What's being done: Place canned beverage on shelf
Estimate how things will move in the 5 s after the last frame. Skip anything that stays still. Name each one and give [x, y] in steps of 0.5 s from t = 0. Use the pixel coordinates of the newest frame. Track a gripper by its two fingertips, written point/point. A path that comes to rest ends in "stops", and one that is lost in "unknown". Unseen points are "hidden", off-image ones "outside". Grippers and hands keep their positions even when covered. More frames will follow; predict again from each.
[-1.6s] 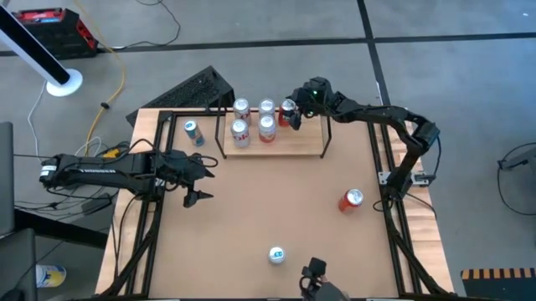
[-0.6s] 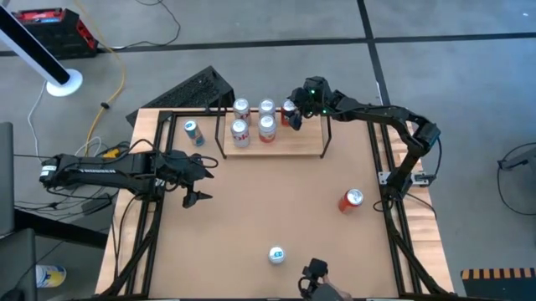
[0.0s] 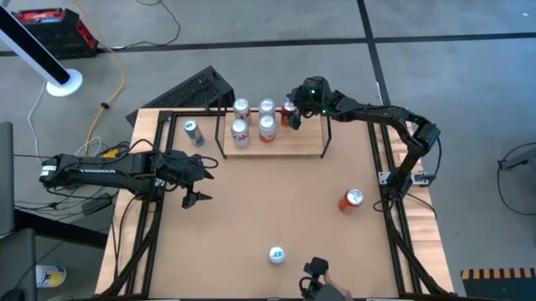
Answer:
red soda can: [350, 201] [350, 201] [350, 201] [350, 201] hidden hidden [350, 201] [349, 201] [341, 200] [320, 197] [302, 187]
robot's right gripper: [279, 112]/[287, 96] [291, 116]/[298, 98] [322, 173]/[333, 157] [328, 190]/[340, 174] [326, 195]/[339, 178] [334, 193]/[350, 179] [349, 195]/[370, 190] [347, 196]/[367, 192] [343, 200]/[361, 195] [314, 199]/[322, 184] [302, 179]/[303, 162]

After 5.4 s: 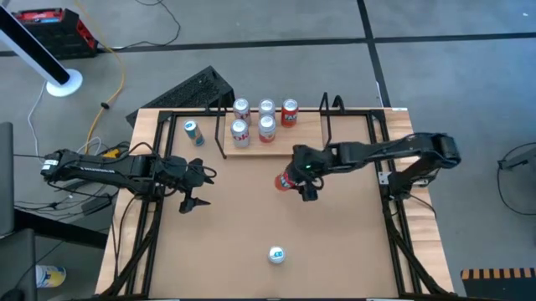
red soda can: [286, 180] [287, 185] [288, 190] [289, 191] [290, 190] hidden hidden hidden [288, 150] [288, 138] [288, 133]
robot's right gripper: [289, 188]/[286, 170] [286, 199]/[280, 182] [291, 203]/[287, 184] [294, 204]/[293, 184] [287, 200]/[293, 181] [287, 195]/[300, 180] [290, 197]/[303, 182] [291, 195]/[301, 181] [289, 160]/[289, 144] [292, 142]/[290, 127] [292, 139]/[289, 123]

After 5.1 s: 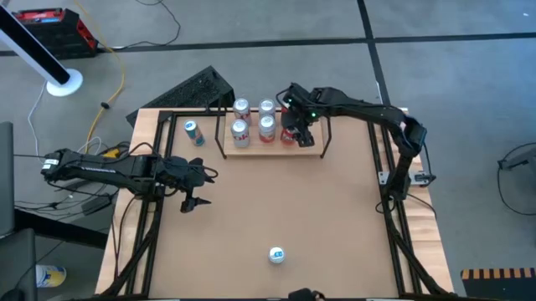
robot's right gripper: [291, 138]/[288, 123] [291, 140]/[288, 124] [293, 140]/[290, 122] [301, 141]/[301, 122] [304, 159]/[305, 146] [293, 151]/[293, 151] [293, 146]/[293, 145] [289, 178]/[289, 176] [275, 237]/[274, 234] [275, 257]/[272, 242] [277, 264]/[274, 239]

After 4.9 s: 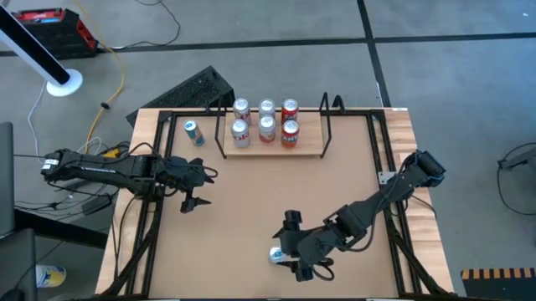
slim blue and silver can: [276, 255] [276, 255] [277, 254] [277, 253] [280, 239] [289, 208] [297, 176] [302, 154] [307, 137] [311, 120] [312, 112]
robot's right gripper: [277, 264]/[274, 239] [278, 263]/[276, 239] [275, 265]/[273, 242] [275, 262]/[274, 239] [275, 258]/[275, 241] [282, 241]/[281, 223] [297, 189]/[297, 172] [300, 148]/[300, 134] [305, 124]/[306, 111] [310, 113]/[312, 102] [306, 108]/[308, 98]

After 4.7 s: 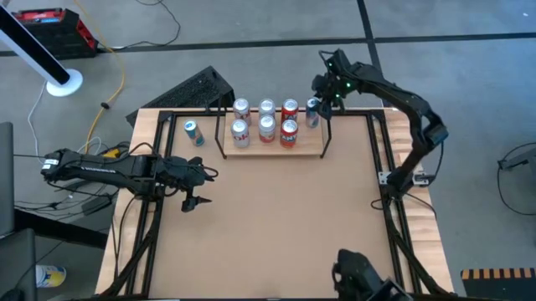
robot's left gripper: [215, 181]/[213, 200] [215, 181]/[213, 200] [215, 181]/[213, 200] [215, 181]/[213, 200] [215, 182]/[212, 201] [215, 182]/[212, 201] [215, 182]/[212, 201] [215, 182]/[212, 201] [215, 182]/[212, 201] [210, 158]/[214, 177] [183, 127]/[198, 140]
robot's right gripper: [309, 110]/[311, 100] [307, 107]/[309, 97] [309, 107]/[311, 97] [308, 108]/[311, 97] [308, 113]/[311, 102] [312, 112]/[315, 100] [311, 112]/[315, 99] [308, 112]/[312, 96] [300, 104]/[304, 87] [303, 144]/[307, 126] [318, 170]/[323, 148]

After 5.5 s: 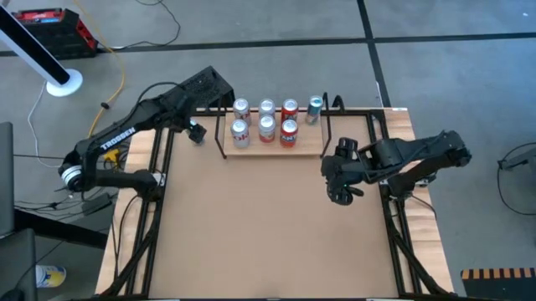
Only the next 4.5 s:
slim blue and silver can: [193, 133] [193, 133] [191, 136] [192, 151] [222, 177] [262, 188] [269, 189] stops
robot's left gripper: [183, 121]/[198, 131] [186, 119]/[200, 129] [187, 121]/[198, 129] [181, 132]/[190, 140] [220, 166]/[225, 177] [270, 173]/[270, 187] [273, 177]/[273, 190] [274, 176]/[272, 192] [252, 170]/[251, 187] [218, 156]/[221, 173]
robot's right gripper: [326, 183]/[330, 161] [326, 183]/[330, 161] [325, 176]/[330, 154] [324, 175]/[329, 153] [325, 179]/[328, 157] [322, 181]/[326, 160] [317, 180]/[321, 159] [317, 179]/[320, 158] [297, 191]/[301, 171] [267, 196]/[274, 175]

